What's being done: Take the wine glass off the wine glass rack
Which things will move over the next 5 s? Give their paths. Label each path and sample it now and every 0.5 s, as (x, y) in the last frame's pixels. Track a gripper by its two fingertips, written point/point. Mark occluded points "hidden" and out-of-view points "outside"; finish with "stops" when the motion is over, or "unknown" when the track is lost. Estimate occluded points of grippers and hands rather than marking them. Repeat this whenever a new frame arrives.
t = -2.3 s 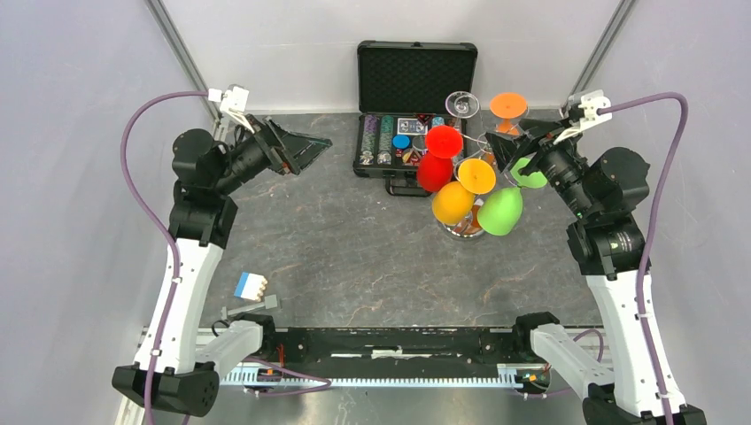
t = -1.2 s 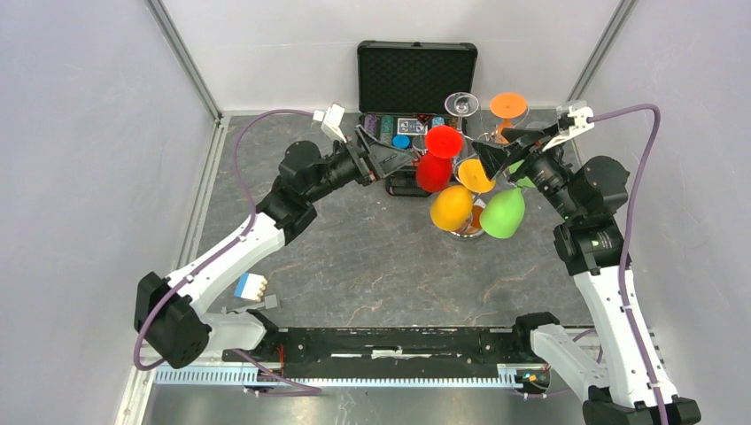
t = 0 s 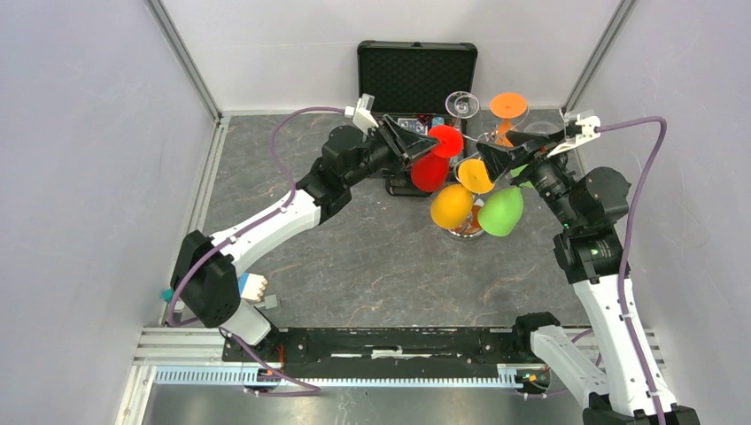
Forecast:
red wine glass: (435, 160) (438, 153) (431, 146) (434, 141) (445, 145) (428, 153) (401, 159) (354, 121) (344, 99) (339, 95) (337, 99)
robot's left gripper: (434, 145)/(438, 140) (436, 146)/(436, 146) (431, 141)/(431, 141) (437, 125)/(437, 125) (447, 138)/(447, 138) (438, 154)/(438, 154) (399, 160)/(399, 160) (327, 122)/(327, 122) (295, 107)/(295, 107) (274, 112)/(274, 112) (263, 123)/(263, 123)
robot's right gripper: (481, 141)/(508, 131) (481, 140)/(508, 132) (481, 140)/(508, 132) (482, 140)/(510, 132) (482, 140)/(510, 133) (473, 144)/(500, 135) (443, 156)/(465, 135) (382, 159)/(397, 141) (391, 136)/(401, 112) (391, 139)/(389, 104) (388, 131)/(385, 117)

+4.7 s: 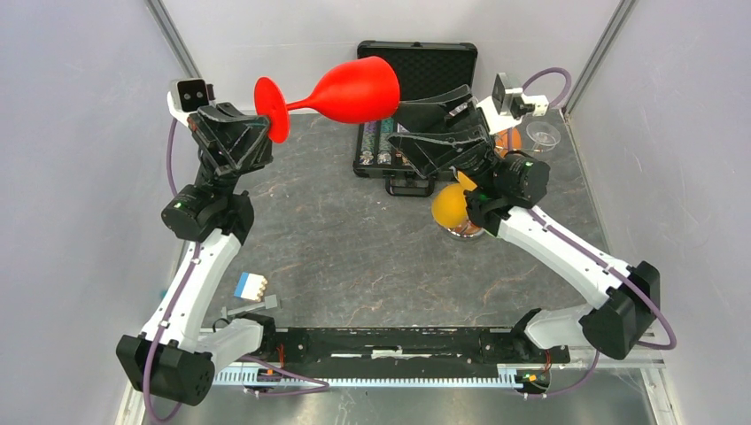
red wine glass: (337, 95) (337, 101) (342, 107) (336, 83) (318, 137) hidden (357, 189) stops
robot's left gripper: (270, 115)/(270, 115) (263, 124)/(263, 124) (265, 121)/(265, 121) (310, 134)/(286, 130) (245, 186)/(269, 172) (219, 199)/(249, 180) (223, 200)/(254, 181) (237, 196)/(268, 180) (239, 186)/(270, 172) (286, 169)/(310, 165) (386, 184)/(404, 181)
robot's right gripper: (387, 136)/(383, 108) (388, 137)/(384, 115) (374, 127)/(374, 127) (357, 99)/(357, 99) (314, 143)/(314, 143) (336, 196)/(336, 196) (351, 197)/(351, 197) (351, 199)/(351, 199) (341, 194)/(356, 173) (361, 160)/(384, 134) (459, 137)/(488, 129)

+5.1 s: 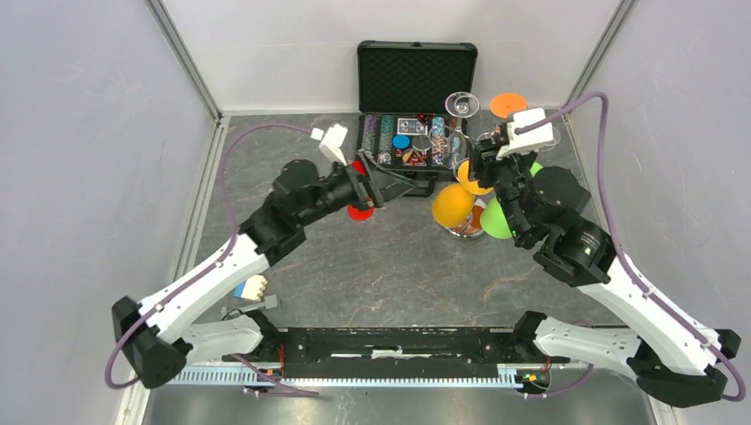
yellow wine glass: (462, 194) (462, 194) (462, 194) (462, 195) (462, 197) (458, 195) (459, 194) (462, 194) (452, 181) (459, 171) (473, 186)
robot's left gripper: (396, 186)/(414, 183) (456, 175)/(467, 173) (462, 153)/(482, 149) (460, 160)/(479, 155) (461, 168)/(475, 162) (471, 176)/(480, 171) (469, 176)/(471, 176) (471, 177)/(471, 177) (453, 164)/(453, 164) (464, 152)/(464, 152) (482, 164)/(482, 164)
robot's right gripper: (470, 137)/(493, 132) (519, 148)/(538, 147) (515, 161)/(533, 159) (516, 167)/(533, 165) (517, 168)/(534, 166) (518, 169)/(535, 169) (522, 171)/(539, 171) (527, 171)/(543, 172) (519, 171)/(550, 173) (515, 171)/(555, 170) (516, 175)/(558, 170)

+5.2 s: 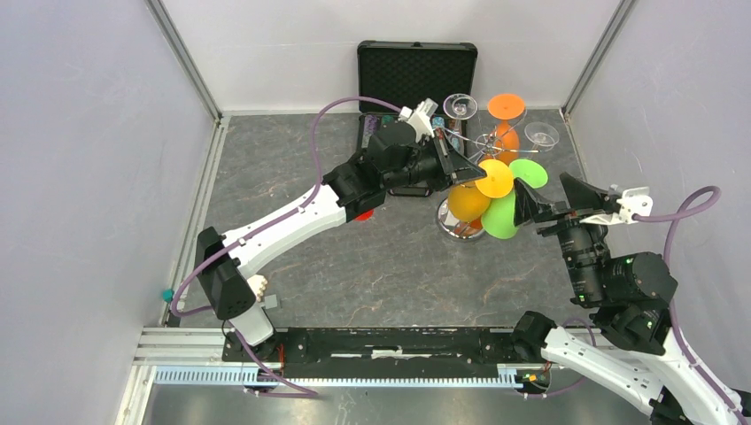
yellow wine glass: (479, 193) (461, 205) (408, 178) (362, 138) (365, 137) (341, 138) (337, 142) (343, 147) (351, 149) (353, 142) (350, 165)
robot's left gripper: (485, 174)/(485, 174) (467, 191)/(467, 191) (376, 143)/(376, 143) (333, 128)/(333, 128) (327, 124)/(327, 124) (293, 129)/(293, 129) (279, 132)/(279, 132) (284, 134)/(284, 134) (288, 136)/(288, 136) (305, 160)/(273, 144) (257, 204)/(262, 190)
robot's right gripper: (515, 176)/(557, 170) (503, 181)/(544, 169) (452, 186)/(482, 165) (408, 175)/(427, 157) (388, 164)/(401, 147) (398, 163)/(409, 148) (379, 177)/(383, 161) (378, 180)/(375, 164) (384, 176)/(382, 171) (371, 160)/(371, 160) (359, 169)/(359, 169)

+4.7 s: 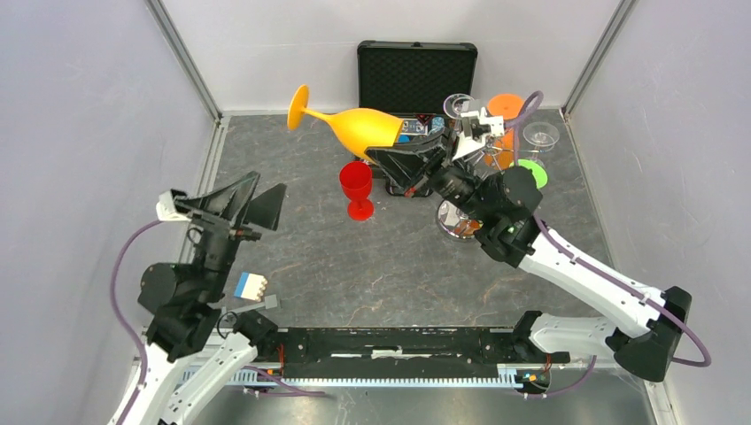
yellow wine glass: (352, 128) (352, 185) (367, 222) hidden (351, 220) (374, 207) (389, 198) stops
robot's left gripper: (283, 180)/(260, 169) (246, 211)/(259, 197) (240, 224)/(263, 211) (212, 221)/(239, 204) (225, 213)/(257, 196) (221, 216)/(252, 197) (223, 214)/(255, 196) (225, 214)/(257, 196) (227, 212)/(259, 194) (248, 200)/(280, 186) (346, 146)/(376, 143)
robot's right gripper: (367, 147)/(367, 147) (356, 207)/(356, 207) (373, 231)/(373, 231) (333, 218)/(333, 218) (330, 227)/(330, 227) (374, 230)/(374, 230) (389, 200)/(389, 200) (388, 200)/(388, 199) (382, 193)/(386, 182) (377, 167)/(390, 144) (406, 131)/(432, 113)

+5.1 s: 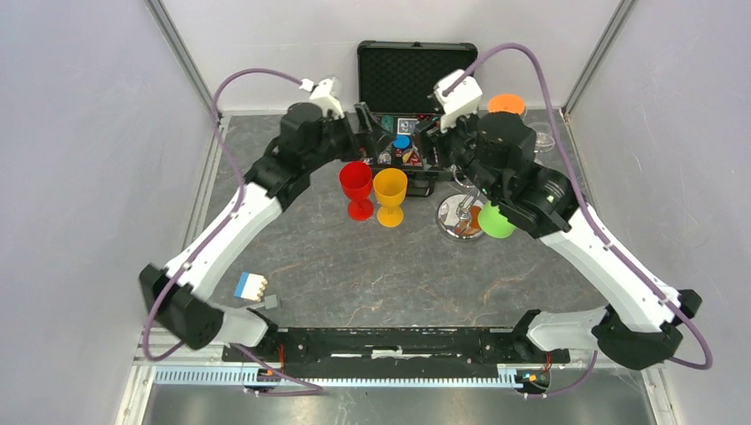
clear wine glass: hidden (454, 129) (454, 129) (453, 129) (453, 128) (453, 128) (459, 133) (457, 131) (450, 121) (456, 109) (462, 115)
robot's left gripper: (365, 140)/(394, 136) (428, 110)/(444, 101) (444, 104)/(451, 99) (450, 110)/(455, 105) (454, 109)/(455, 108) (450, 112)/(455, 107) (444, 111)/(449, 107) (450, 111)/(453, 109) (453, 105)/(453, 105) (459, 89)/(459, 89) (464, 97)/(464, 97)
robot's right gripper: (414, 132)/(441, 116) (453, 133)/(484, 121) (457, 137)/(488, 127) (461, 136)/(492, 127) (456, 140)/(487, 131) (456, 142)/(486, 133) (456, 145)/(486, 136) (457, 145)/(487, 137) (461, 144)/(491, 137) stops

